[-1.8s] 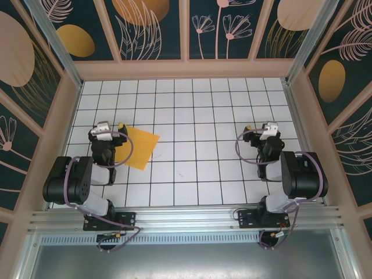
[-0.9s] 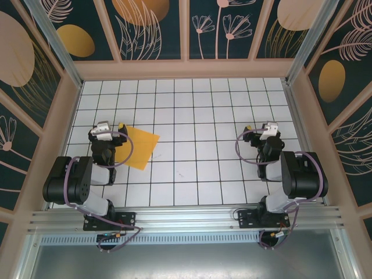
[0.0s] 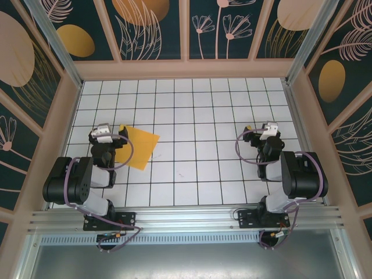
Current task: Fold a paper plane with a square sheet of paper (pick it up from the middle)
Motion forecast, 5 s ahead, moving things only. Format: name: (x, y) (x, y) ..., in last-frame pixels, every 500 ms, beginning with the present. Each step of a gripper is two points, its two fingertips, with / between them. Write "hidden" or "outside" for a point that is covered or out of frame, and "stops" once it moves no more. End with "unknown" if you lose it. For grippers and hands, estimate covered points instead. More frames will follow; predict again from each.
orange square paper sheet: (134, 148) (134, 148) (134, 148) (134, 148) (138, 148) (165, 149) (180, 150) (180, 150) (187, 147) (195, 144) (195, 145)
robot's left gripper: (100, 128)/(120, 125) (90, 124)/(112, 119) (111, 122)/(127, 115) (126, 144)/(141, 136) (134, 154)/(148, 146) (165, 156)/(179, 148) (164, 146)/(180, 138) (137, 143)/(155, 136) (136, 142)/(154, 136) (136, 135)/(156, 131) (127, 137)/(147, 131)
robot's right gripper: (250, 126)/(269, 128) (251, 115)/(270, 118) (227, 113)/(241, 120) (206, 128)/(222, 133) (208, 136)/(224, 142) (212, 141)/(227, 148) (203, 146)/(212, 151) (173, 149)/(184, 153) (189, 154)/(201, 156) (197, 143)/(210, 140) (166, 145)/(179, 145)

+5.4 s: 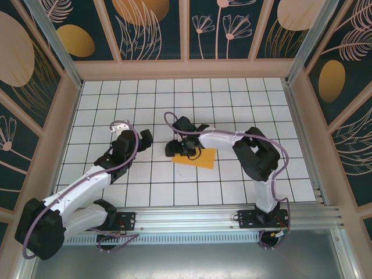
robot's left gripper: (125, 139)/(145, 132) (131, 138)/(150, 132) (134, 136)/(152, 132) (141, 141)/(159, 138) (144, 140)/(162, 137) (144, 139)/(162, 136) (144, 139)/(162, 136) (142, 136)/(161, 133) (146, 136)/(164, 132) (156, 138)/(171, 135) (160, 141)/(174, 138)
robot's right gripper: (169, 154)/(182, 154) (179, 143)/(199, 142) (186, 145)/(205, 148) (186, 146)/(204, 149) (188, 147)/(206, 149) (189, 149)/(206, 150) (189, 149)/(203, 150) (182, 139)/(190, 140) (192, 146)/(200, 149) (199, 147)/(210, 151) (200, 150)/(211, 153)

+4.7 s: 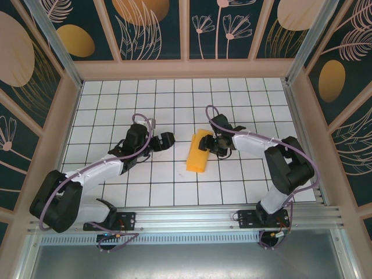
robot's left gripper: (159, 140)/(173, 137) (161, 141)/(174, 138) (162, 142)/(175, 139) (168, 142)/(174, 141) (182, 144)/(182, 144) (191, 151)/(191, 151) stops
robot's right gripper: (202, 148)/(213, 152) (199, 151)/(210, 153) (199, 151)/(210, 153) (199, 151)/(210, 154) (199, 151)/(210, 154) (199, 151)/(210, 154) (199, 151)/(210, 154) (199, 151)/(210, 154) (200, 147)/(211, 150) (200, 148)/(202, 149) (205, 156)/(207, 157)

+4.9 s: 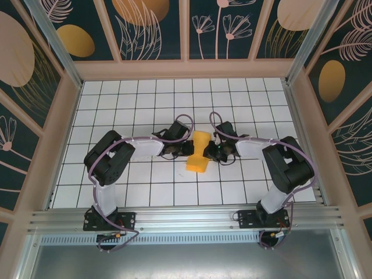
robot's right gripper: (205, 156)/(207, 157) (204, 154)/(205, 154) (202, 161)/(204, 162) (200, 167)/(201, 168) (198, 166)/(199, 166) (202, 166)/(203, 167) (206, 156)/(208, 157) (206, 145)/(208, 146) (208, 149)/(210, 150) (207, 143)/(209, 144) (208, 141)/(210, 142)

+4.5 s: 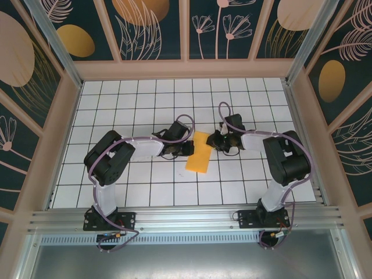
robot's right gripper: (207, 143)/(209, 144) (208, 141)/(210, 142) (209, 141)/(210, 142) (208, 135)/(210, 136) (209, 136)/(211, 137) (210, 136)/(211, 137) (211, 134)/(212, 136) (211, 135)/(213, 136) (205, 144)/(207, 146) (206, 148)/(208, 149) (203, 155)/(205, 157)

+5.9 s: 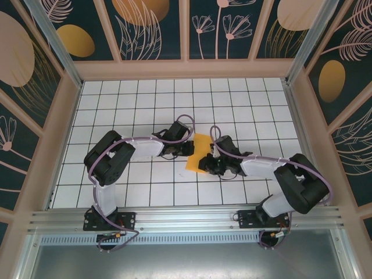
robot's left gripper: (192, 151)/(192, 151) (192, 151)/(192, 151) (188, 152)/(189, 152) (176, 148)/(183, 147) (177, 149)/(183, 148) (179, 151)/(185, 150) (183, 155)/(189, 153) (190, 156)/(194, 154) (193, 152)/(195, 151) (194, 149)/(196, 148) (194, 149)/(197, 148)
robot's right gripper: (199, 167)/(202, 168) (201, 170)/(204, 171) (208, 157)/(215, 160) (201, 146)/(210, 150) (200, 148)/(209, 151) (200, 151)/(209, 154) (201, 150)/(210, 154) (201, 150)/(210, 154) (200, 148)/(210, 152) (192, 158)/(202, 157) (186, 169)/(197, 163)

